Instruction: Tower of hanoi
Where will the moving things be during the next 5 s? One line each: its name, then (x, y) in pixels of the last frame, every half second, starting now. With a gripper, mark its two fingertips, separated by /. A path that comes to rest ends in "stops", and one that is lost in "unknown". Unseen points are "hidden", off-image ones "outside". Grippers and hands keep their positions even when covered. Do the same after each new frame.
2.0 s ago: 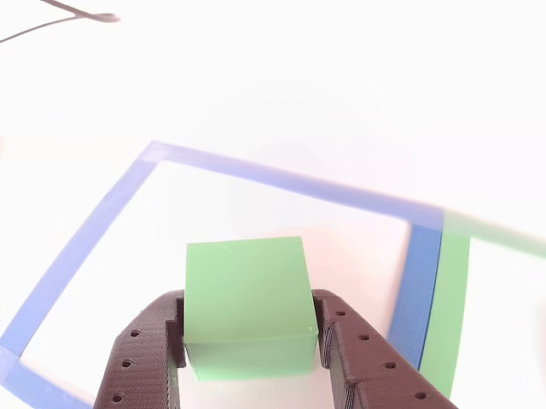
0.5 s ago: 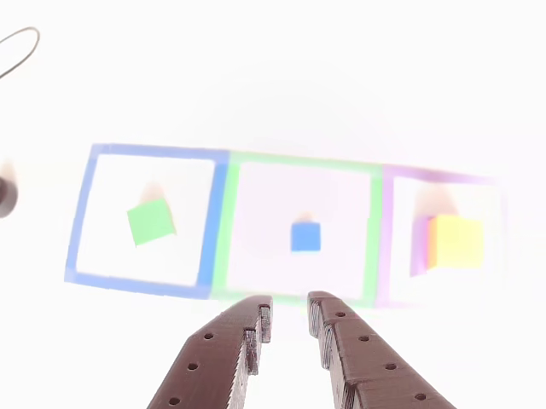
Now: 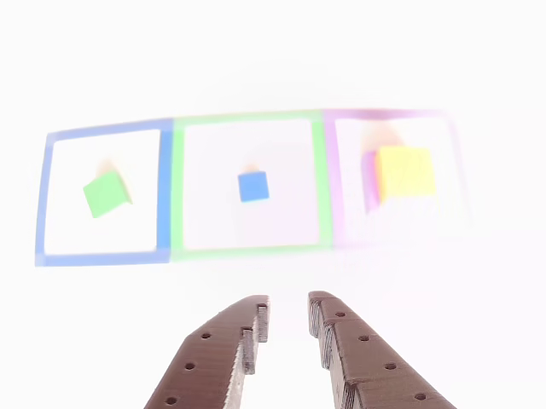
green cube: (108, 194) (9, 278) hidden hidden hidden hidden hidden hidden (60, 336) (171, 233) (237, 221)
small blue cube: (253, 187) (189, 257) (185, 282) (182, 307) (205, 325) (228, 316) (259, 313) (266, 313) stops
orange cube: (404, 173) (404, 211) (446, 224) (488, 236) (531, 254) (542, 234) (544, 233) (527, 287) (477, 322) (466, 263) (510, 293)
robot gripper: (264, 299)/(312, 296) (115, 299)/(312, 294) (104, 300)/(312, 294) (92, 301)/(311, 293) (90, 302)/(311, 293) (108, 299)/(311, 293) (197, 295)/(313, 294) (218, 295)/(313, 294) stops

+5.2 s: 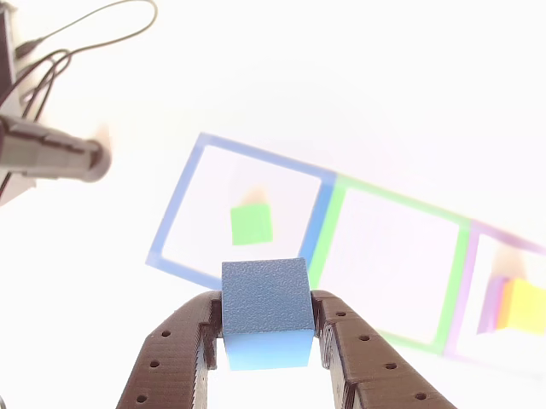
green cube: (252, 224) (255, 277) (258, 330) (258, 345) (258, 351) (258, 346) (257, 347) (231, 385) (180, 320) (117, 292) (46, 326)
small blue cube: (266, 314) (266, 314) (266, 314) (266, 314) (266, 314) (266, 314) (266, 317) (238, 372) (180, 317) (112, 292) (74, 321)
orange cube: (524, 306) hidden hidden hidden hidden hidden hidden hidden (461, 264) (388, 252) (273, 226)
robot gripper: (218, 296)/(313, 295) (218, 295)/(313, 294) (218, 295)/(313, 294) (218, 295)/(313, 294) (218, 295)/(313, 294) (216, 295)/(313, 294) (183, 295)/(313, 294) (158, 296)/(311, 294) (230, 298)/(311, 295) (267, 299)/(312, 296) (237, 297)/(312, 296)

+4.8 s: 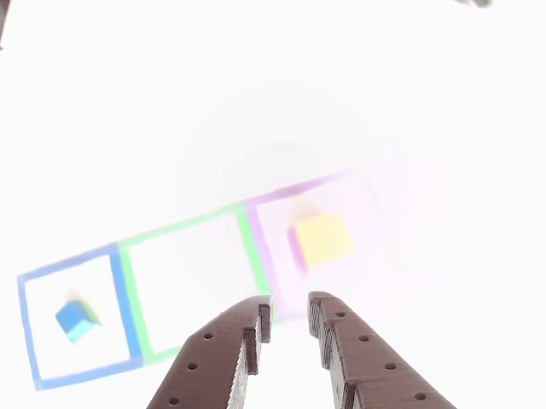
green cube: (81, 320) (7, 332) hidden hidden hidden hidden hidden hidden hidden hidden hidden
orange cube: (323, 242) (216, 208) (164, 257) (125, 286) (134, 287) (160, 286) (169, 306) (189, 317) (200, 311) (216, 307) (231, 303)
robot gripper: (267, 299)/(312, 296) (203, 295)/(312, 296) (74, 311)/(312, 295) (1, 327)/(312, 295) (0, 329)/(312, 295) (0, 329)/(312, 294) (0, 329)/(311, 294) (0, 329)/(311, 294) (21, 324)/(312, 294) (83, 310)/(312, 294) (144, 297)/(313, 294)

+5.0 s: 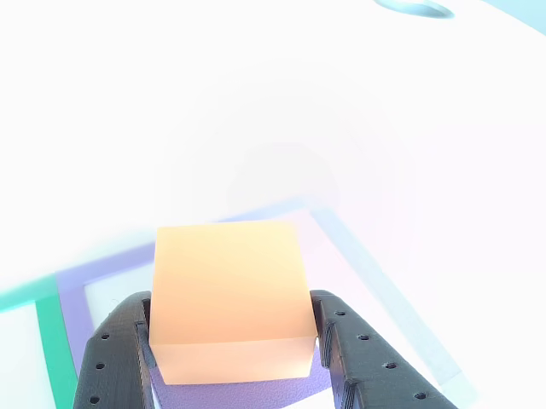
green cube: hidden hidden hidden hidden (96, 285) (78, 274) (26, 310) (4, 337) hidden hidden hidden
small blue cube: hidden hidden hidden hidden (90, 283) (70, 271) (15, 309) hidden hidden hidden hidden
orange cube: (232, 302) (232, 302) (232, 302) (232, 302) (232, 302) (232, 302) (232, 302) (232, 302) (232, 302) (232, 303) (233, 322)
robot gripper: (148, 296)/(313, 294) (148, 296)/(313, 295) (149, 297)/(313, 295) (149, 297)/(313, 295) (149, 297)/(313, 295) (149, 296)/(313, 294) (149, 296)/(313, 294) (149, 296)/(313, 294) (149, 296)/(313, 294) (145, 296)/(313, 294) (128, 297)/(311, 293)

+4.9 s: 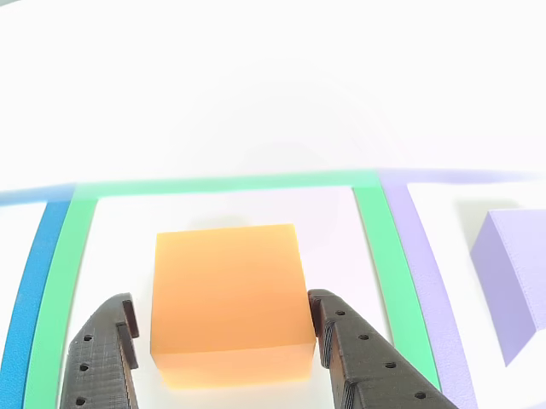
green cube: hidden (5, 373) (104, 320) (193, 204) (187, 251) (180, 299) (180, 334) (185, 335) (204, 365) (228, 364) (243, 355)
small blue cube: hidden (0, 368) (96, 316) (194, 198) (186, 244) (178, 290) (179, 318) (184, 309) (205, 336) (233, 328) (250, 319)
orange cube: (231, 307) (241, 383) (302, 336) (356, 231) (383, 285) (411, 340) (448, 379) (482, 382) (516, 402) (537, 399) (541, 395)
robot gripper: (128, 297)/(311, 293) (131, 297)/(311, 294) (240, 296)/(312, 295) (253, 300)/(312, 295) (178, 302)/(312, 294) (103, 304)/(312, 294) (73, 305)/(311, 294) (72, 305)/(311, 294) (73, 305)/(311, 293) (88, 302)/(311, 293) (139, 297)/(311, 293)

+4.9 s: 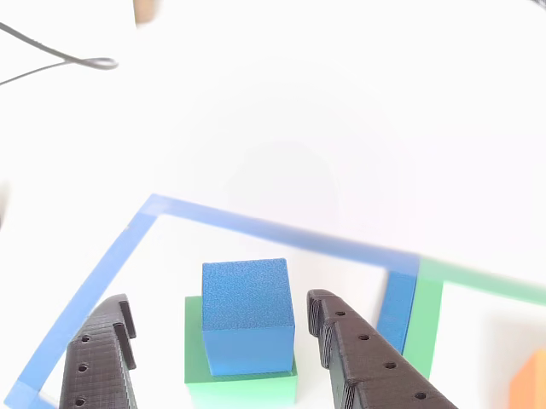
green cube: (241, 353) (252, 365) (253, 379) (238, 397) (174, 370) (126, 345) hidden hidden hidden hidden hidden
small blue cube: (248, 317) (257, 325) (264, 325) stops
orange cube: (541, 395) (543, 399) (540, 405) hidden (303, 358) (268, 341) (194, 344) (110, 368) (26, 393) (12, 401) (1, 406)
robot gripper: (123, 297)/(311, 293) (205, 294)/(311, 293) (213, 295)/(313, 294) (218, 296)/(314, 294) stops

